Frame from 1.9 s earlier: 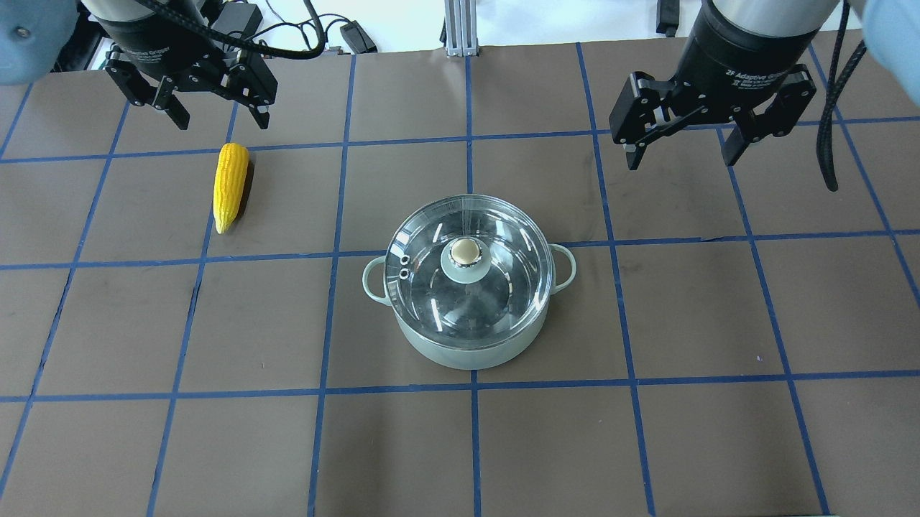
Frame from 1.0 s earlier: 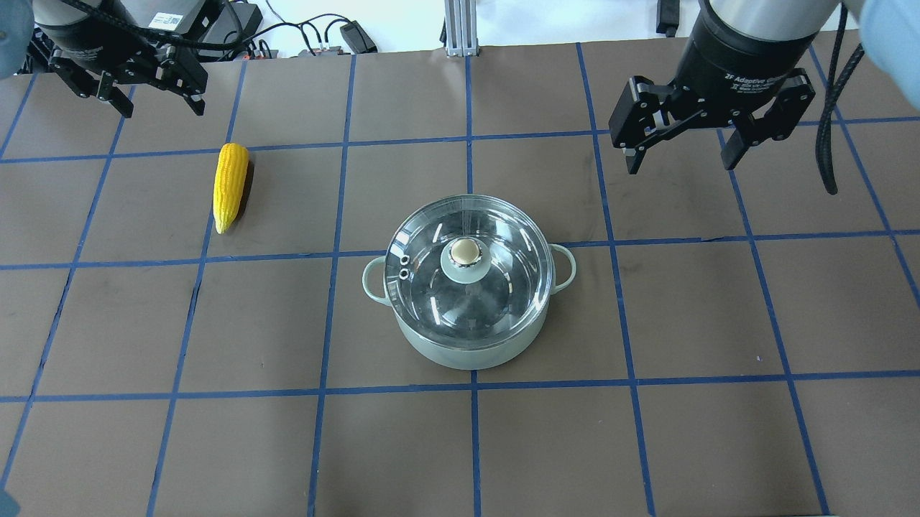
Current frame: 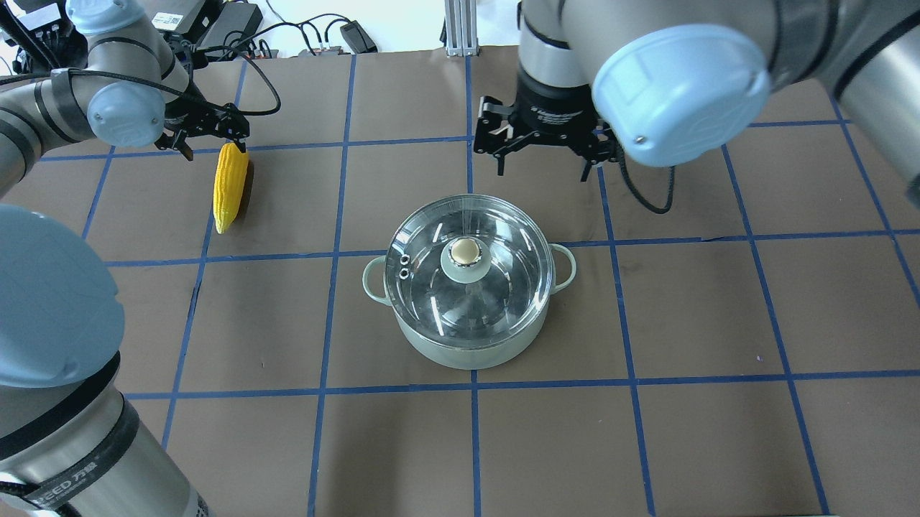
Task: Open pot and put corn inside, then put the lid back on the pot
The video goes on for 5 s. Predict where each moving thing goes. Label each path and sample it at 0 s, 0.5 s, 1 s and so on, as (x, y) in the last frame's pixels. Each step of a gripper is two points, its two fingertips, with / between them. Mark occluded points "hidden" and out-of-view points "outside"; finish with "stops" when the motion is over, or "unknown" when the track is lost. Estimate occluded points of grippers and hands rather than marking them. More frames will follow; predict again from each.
yellow corn cob: (230, 187) (230, 187) (230, 187) (230, 187) (230, 191) (220, 182) (238, 174) (354, 171) (429, 215) (447, 267) (464, 271)
glass pot lid with knob: (469, 269) (469, 269) (469, 269) (469, 269) (477, 265) (538, 241) (610, 221) (727, 218) stops
robot's left gripper: (192, 155)/(240, 147) (207, 156)/(252, 145) (212, 162)/(256, 152) (216, 167)/(260, 160) (231, 170)/(254, 167) (212, 164)/(237, 162) (238, 141)/(260, 138) (339, 141)/(362, 137) (416, 185)/(440, 177) (433, 241)/(454, 234) (452, 249)/(473, 243)
robot's right gripper: (528, 168)/(606, 173) (447, 204)/(515, 212) (439, 246)/(501, 253) (449, 252)/(494, 257) (454, 249)/(487, 252) (481, 215)/(517, 219) (611, 191)/(655, 192) (703, 188)/(751, 185) stops

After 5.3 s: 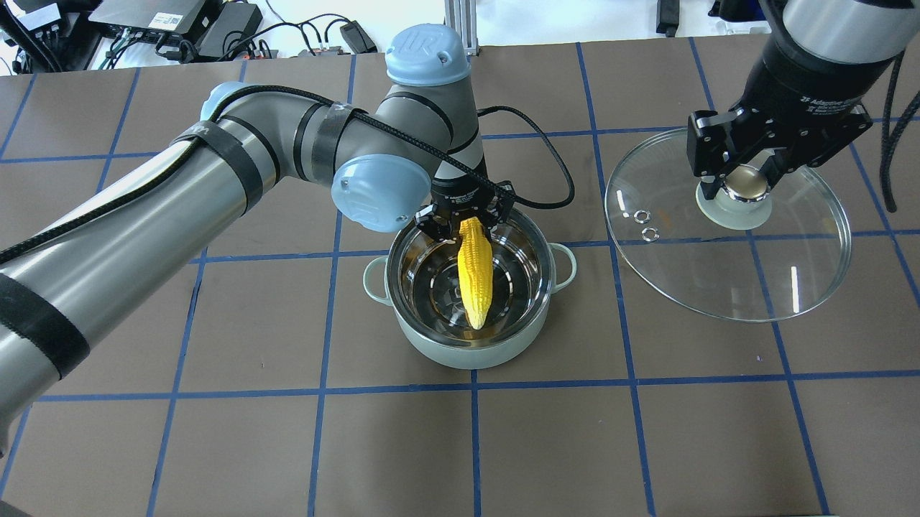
glass pot lid with knob: (729, 224) (729, 224) (722, 224) (632, 223) (541, 227) (470, 256) (465, 265) stops
robot's left gripper: (462, 246)/(484, 239) (435, 243)/(490, 226) (354, 173)/(417, 162) (215, 132)/(286, 125) (171, 124)/(243, 118) (176, 126)/(247, 120) (192, 128)/(262, 120) stops
robot's right gripper: (707, 193)/(755, 190) (707, 194)/(755, 191) (707, 194)/(755, 191) (694, 191)/(741, 189) (542, 193)/(582, 193) (454, 229)/(489, 231) (446, 246)/(480, 247) stops

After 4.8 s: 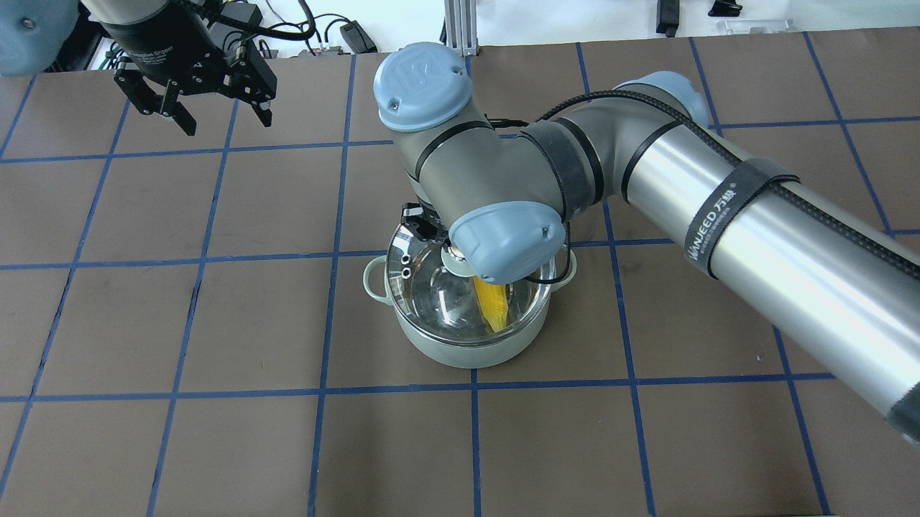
robot's right gripper: (453, 247)/(485, 247) (451, 247)/(484, 248) (450, 248)/(483, 249) (446, 247)/(489, 248) (437, 245)/(498, 245) (448, 247)/(489, 248) (454, 248)/(486, 249) (454, 248)/(486, 248) (445, 243)/(498, 244) (483, 208)/(552, 211) (599, 179)/(680, 177)

